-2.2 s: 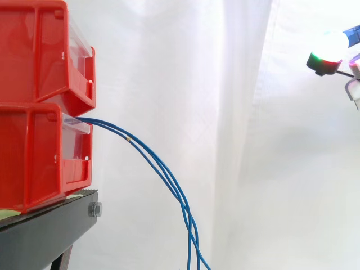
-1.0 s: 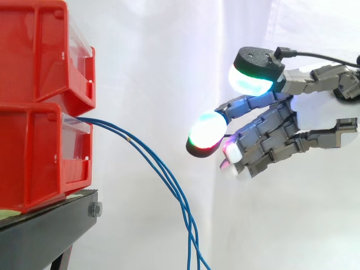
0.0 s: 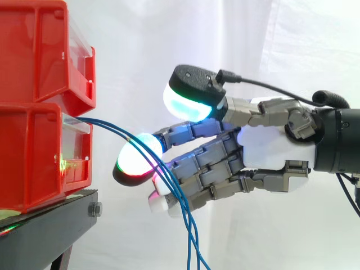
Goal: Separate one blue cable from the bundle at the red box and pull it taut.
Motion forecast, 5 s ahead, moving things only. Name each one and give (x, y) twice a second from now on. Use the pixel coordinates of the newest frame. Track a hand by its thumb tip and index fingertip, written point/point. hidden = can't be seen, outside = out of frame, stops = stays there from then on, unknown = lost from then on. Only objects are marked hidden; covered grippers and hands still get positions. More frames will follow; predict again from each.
blue cable: (168, 171) (168, 171) (168, 171) (168, 172) (169, 172) (168, 171) (168, 171) (168, 171) (171, 171) (181, 167) (195, 162)
blue cable with tape marker: (160, 175) (160, 175) (160, 175) (161, 175) (162, 175) (162, 175) (161, 175) (161, 175) (164, 175) (174, 172) (190, 167)
blue cable: (168, 178) (168, 178) (168, 178) (168, 178) (169, 178) (169, 178) (168, 178) (168, 178) (170, 178) (181, 176) (200, 170)
five-fingered robot hand: (175, 102)/(127, 162) (167, 93)/(111, 162) (161, 105)/(102, 174) (161, 106)/(100, 172) (162, 105)/(102, 170) (160, 113)/(101, 176) (159, 121)/(100, 181) (159, 125)/(99, 184) (161, 126)/(102, 183) (164, 128)/(110, 180) (172, 130)/(121, 182)

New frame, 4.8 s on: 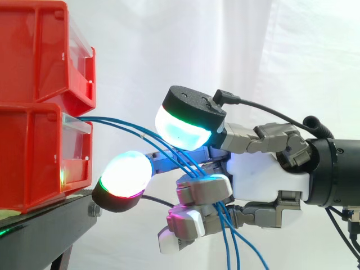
blue cable: (191, 163) (201, 161) (207, 148) (212, 135) (213, 121) (214, 103) (215, 130) (215, 131) (213, 134) (217, 128) (219, 123)
blue cable with tape marker: (185, 169) (196, 163) (200, 147) (205, 132) (206, 119) (207, 98) (215, 129) (215, 130) (214, 132) (220, 126) (222, 123)
blue cable: (195, 172) (207, 168) (211, 153) (214, 138) (213, 123) (214, 105) (228, 139) (227, 140) (225, 143) (228, 137) (229, 130)
five-fingered robot hand: (167, 128)/(115, 179) (180, 134)/(130, 187) (185, 116)/(141, 168) (189, 98)/(152, 149) (188, 82)/(157, 129) (183, 60)/(152, 103) (193, 94)/(157, 140) (192, 97)/(155, 142) (193, 103)/(156, 148) (194, 99)/(157, 140) (196, 100)/(159, 130)

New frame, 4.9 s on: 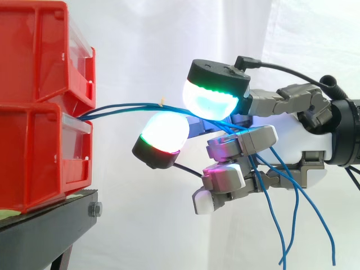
blue cable: (219, 123) (219, 121) (219, 119) (218, 118) (219, 116) (224, 112) (223, 115) (220, 119) (215, 121) (217, 117) (218, 114)
blue cable with tape marker: (223, 123) (221, 120) (219, 118) (216, 117) (224, 116) (231, 114) (231, 117) (226, 122) (220, 124) (223, 120) (224, 118)
blue cable: (228, 130) (233, 129) (235, 127) (234, 126) (236, 126) (232, 116) (239, 123) (236, 130) (230, 130) (230, 126) (231, 123)
five-fingered robot hand: (195, 100)/(159, 131) (200, 100)/(160, 127) (201, 99)/(162, 123) (199, 99)/(164, 121) (205, 94)/(169, 119) (195, 79)/(178, 115) (204, 90)/(181, 118) (199, 88)/(184, 124) (196, 97)/(185, 126) (203, 101)/(186, 122) (203, 99)/(185, 119)

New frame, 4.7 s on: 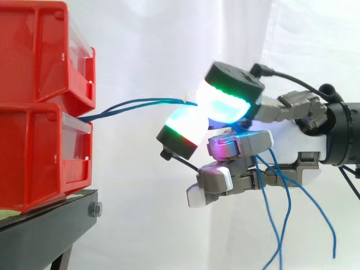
blue cable: (218, 115) (218, 113) (218, 112) (219, 108) (220, 109) (223, 110) (222, 106) (219, 108) (230, 99) (228, 101) (226, 104)
blue cable with tape marker: (224, 119) (224, 117) (224, 115) (223, 110) (224, 110) (228, 112) (242, 130) (245, 130) (206, 136) (217, 138) (206, 144)
blue cable: (231, 124) (231, 122) (231, 120) (237, 116) (238, 116) (239, 119) (236, 127) (238, 126) (226, 129) (232, 122) (237, 120)
five-fingered robot hand: (207, 102)/(186, 120) (201, 96)/(185, 118) (194, 90)/(185, 117) (198, 83)/(186, 113) (200, 84)/(188, 113) (210, 88)/(188, 114) (225, 103)/(187, 117) (215, 97)/(186, 118) (223, 108)/(196, 106) (226, 99)/(194, 109) (203, 75)/(190, 111)

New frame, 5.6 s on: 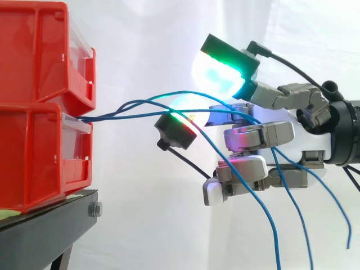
blue cable: (228, 106) (227, 108) (227, 97) (224, 91) (220, 94) (221, 95) (219, 109) (219, 109) (219, 102) (218, 98) (218, 99)
blue cable with tape marker: (207, 138) (211, 142) (211, 138) (215, 125) (216, 121) (215, 129) (201, 145) (210, 139) (210, 137) (208, 138) (203, 140)
blue cable: (242, 115) (245, 120) (231, 106) (223, 97) (224, 101) (229, 106) (233, 125) (243, 125) (247, 122) (245, 118) (242, 117)
five-fingered robot hand: (202, 75)/(191, 107) (210, 93)/(196, 114) (202, 67)/(193, 103) (197, 59)/(189, 91) (197, 65)/(190, 93) (201, 66)/(190, 97) (199, 88)/(194, 115) (199, 88)/(193, 114) (201, 79)/(192, 109) (202, 74)/(190, 106) (203, 73)/(188, 106)

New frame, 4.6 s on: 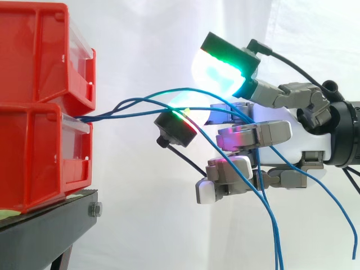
blue cable: (218, 98) (218, 99) (217, 100) (217, 103) (217, 109) (217, 115) (229, 129) (233, 130) (232, 114) (232, 109) (230, 122)
blue cable with tape marker: (208, 138) (202, 141) (195, 144) (192, 147) (189, 150) (187, 154) (188, 151) (194, 148) (202, 140) (204, 137) (197, 145)
blue cable: (245, 118) (242, 117) (239, 116) (236, 118) (233, 121) (231, 124) (225, 140) (245, 142) (177, 176) (129, 192) (124, 191)
five-fingered robot hand: (202, 73)/(190, 105) (204, 73)/(188, 106) (206, 74)/(186, 107) (209, 80)/(188, 111) (213, 91)/(193, 118) (217, 102)/(198, 125) (244, 122)/(226, 143) (254, 128)/(239, 147) (247, 116)/(228, 128) (242, 109)/(221, 120) (250, 126)/(228, 138)

